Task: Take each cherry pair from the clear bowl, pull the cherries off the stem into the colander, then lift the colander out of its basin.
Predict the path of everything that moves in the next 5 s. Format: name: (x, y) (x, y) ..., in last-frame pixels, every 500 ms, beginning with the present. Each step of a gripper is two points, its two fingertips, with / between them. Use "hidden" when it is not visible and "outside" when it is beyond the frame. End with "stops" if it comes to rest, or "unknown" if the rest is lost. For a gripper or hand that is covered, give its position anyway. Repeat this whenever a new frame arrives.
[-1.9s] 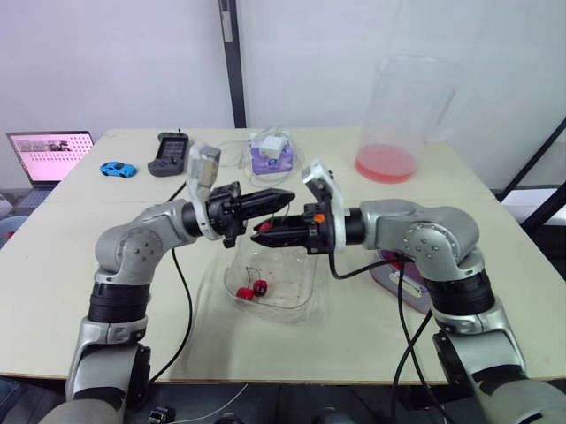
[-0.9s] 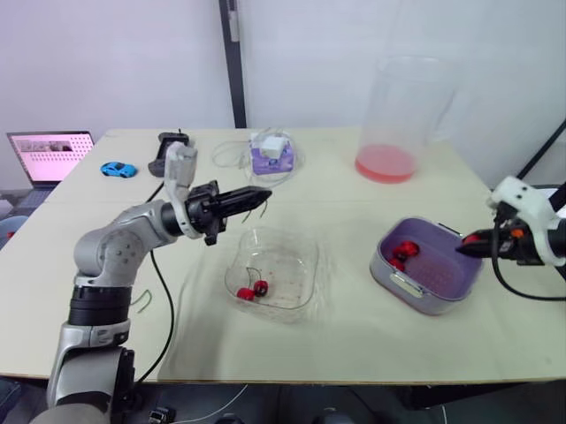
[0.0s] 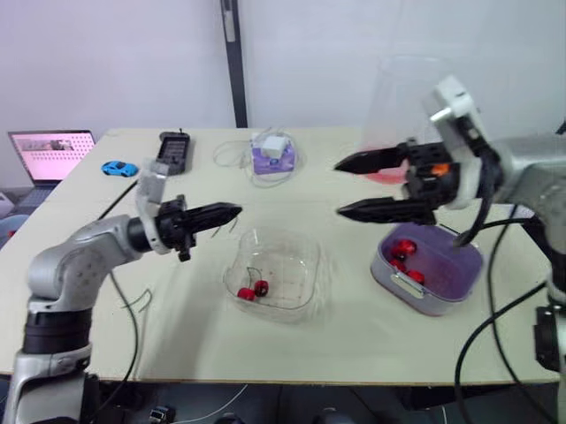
red cherry: (416, 277) (409, 276) (407, 274) (405, 273) (402, 269) hidden hidden (400, 267) hidden hidden hidden
dark red cherry: (260, 287) (260, 287) (260, 287) (260, 287) (260, 287) (260, 290) (260, 292) (261, 288) (264, 263) (274, 221) (278, 208)
bright red cherry: (245, 294) (245, 294) (245, 294) (245, 294) (245, 294) (245, 296) (244, 297) (242, 291) (248, 271) (258, 228) (261, 214)
green cherry stem: (225, 224) (151, 278) (139, 292) (133, 289) (130, 288) (130, 288) (130, 288) (130, 288) (130, 288) (130, 288) hidden
green cherry stem: (253, 276) (253, 276) (253, 276) (253, 276) (253, 276) (253, 278) (253, 279) (253, 274) (257, 251) (268, 208) (272, 193)
left gripper: (241, 208)/(241, 209) (165, 261)/(165, 262) (153, 290)/(161, 294) (139, 240)/(155, 260) (162, 234)/(176, 268) (183, 249)/(193, 287) (185, 254)/(195, 292) (188, 256)/(196, 293) (195, 235)/(206, 270) (234, 188)/(253, 207) (258, 173)/(283, 185)
right gripper: (333, 168)/(335, 211) (296, 190)/(299, 231) (298, 190)/(297, 231) (304, 194)/(299, 234) (281, 224)/(274, 261) (259, 263)/(255, 293) (256, 278)/(253, 300) (259, 279)/(257, 293) (263, 257)/(261, 266) (271, 216)/(272, 225) (275, 203)/(275, 211)

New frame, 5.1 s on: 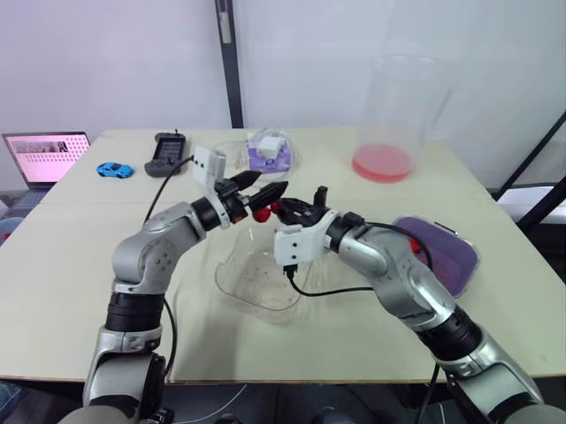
dark red cherry: (278, 207) (279, 207) (275, 205) (274, 213) (285, 221) (295, 223) (303, 234) (312, 258) (417, 255) (420, 272) (416, 274)
bright red cherry: (261, 213) (263, 212) (258, 210) (254, 216) (264, 224) (269, 227) (271, 229) (273, 229) (270, 228) (274, 226) (283, 224)
green cherry stem: (272, 192) (274, 191) (270, 190) (271, 195) (281, 201) (288, 204) (290, 207) (291, 210) (287, 210) (290, 207) (300, 205)
left gripper: (262, 172)/(288, 183) (278, 176)/(287, 180) (279, 175)/(280, 177) (282, 178)/(282, 179) (296, 184)/(296, 186) (302, 187)/(302, 189) (304, 188)/(304, 190) (307, 189)/(307, 192) (302, 190)/(302, 192) (306, 186)/(306, 189) (315, 182)/(315, 184)
right gripper: (276, 201)/(275, 210) (277, 202)/(276, 211) (301, 176)/(286, 205) (304, 187)/(287, 212) (293, 209)/(274, 225) (287, 217)/(274, 229) (288, 231)/(284, 239) (298, 257)/(295, 266) (411, 249)/(401, 262) (422, 223)/(404, 254) (316, 214)/(298, 242)

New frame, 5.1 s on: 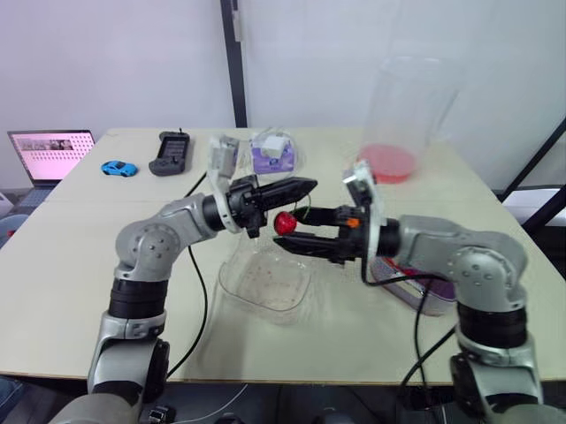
dark red cherry: (416, 274) (416, 274) (416, 274) (424, 264) hidden hidden hidden hidden hidden (428, 256) (430, 256)
bright red cherry: (285, 223) (282, 217) (285, 219) (288, 223) (289, 225) (290, 224) (295, 236) (313, 258) (389, 261) (449, 263) (443, 268)
green cherry stem: (302, 204) (302, 201) (304, 204) (305, 205) (306, 206) (306, 206) (308, 210) (304, 214) (278, 217) (258, 220) (240, 230)
left gripper: (317, 181)/(317, 183) (317, 179)/(317, 182) (320, 183)/(320, 185) (321, 184)/(321, 187) (322, 185)/(322, 187) (322, 185)/(322, 188) (324, 188)/(324, 191) (321, 189)/(321, 192) (296, 195)/(296, 197) (275, 200)/(275, 202) (258, 209)/(258, 212)
right gripper: (290, 213)/(272, 239) (273, 208)/(260, 223) (275, 210)/(264, 225) (286, 212)/(274, 233) (285, 214)/(273, 234) (280, 222)/(274, 230) (283, 234)/(279, 243) (304, 257)/(299, 267) (384, 255)/(375, 270) (447, 252)/(436, 274) (422, 236)/(420, 273)

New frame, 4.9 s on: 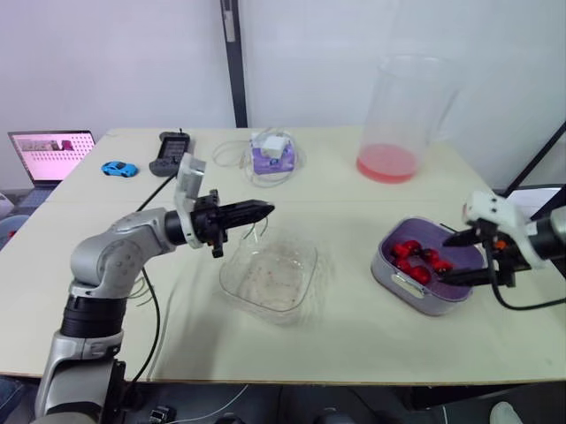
red cherry: (402, 267) (402, 263) (400, 261) (401, 260) (402, 258) (401, 258) hidden hidden hidden (428, 227) (433, 230)
bright red cherry: (443, 268) (445, 269) (439, 262) (437, 261) (436, 260) (434, 260) hidden hidden hidden (459, 233) (457, 236)
green cherry stem: (256, 226) (176, 244) (151, 292) stops
purple colander: (428, 262) (428, 262) (428, 262) (428, 262) (428, 262) (428, 262) (428, 262) (430, 261) (438, 255) (443, 235) (441, 236)
left gripper: (274, 206)/(274, 208) (195, 223)/(195, 226) (148, 276)/(160, 283) (200, 247)/(201, 269) (252, 217)/(242, 256) (278, 216)/(267, 257) (278, 221)/(272, 261) (275, 222)/(271, 263) (276, 219)/(272, 260) stops
right gripper: (442, 245)/(438, 280) (340, 203)/(351, 246) (331, 209)/(341, 253) (369, 219)/(365, 259) (406, 229)/(389, 265) (422, 260)/(403, 296) (407, 269)/(392, 297) (401, 276)/(394, 287) (410, 271)/(405, 279) (421, 252)/(417, 259) (421, 249)/(417, 253)

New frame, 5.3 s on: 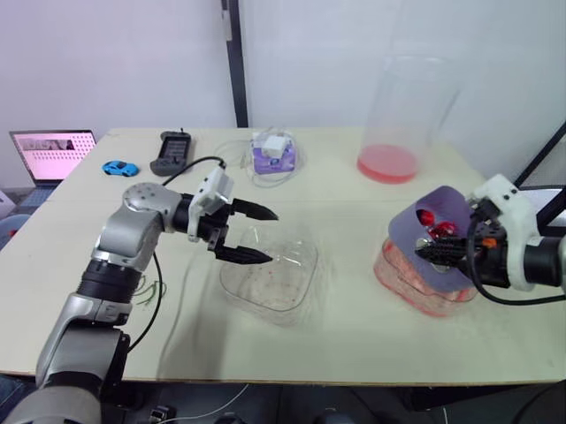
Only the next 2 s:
bright red cherry: (455, 238) (457, 237) (418, 195) (352, 203) (350, 216)
purple colander: (439, 239) (440, 241) (404, 199) (348, 206) (345, 216)
left gripper: (279, 218)/(273, 260) (271, 220)/(267, 258) (226, 216)/(241, 246) (189, 226)/(215, 253) (183, 229)/(210, 256)
right gripper: (418, 249)/(415, 253) (423, 254)/(419, 257) (392, 218)/(389, 222) (342, 223)/(339, 229) (342, 237)/(339, 242)

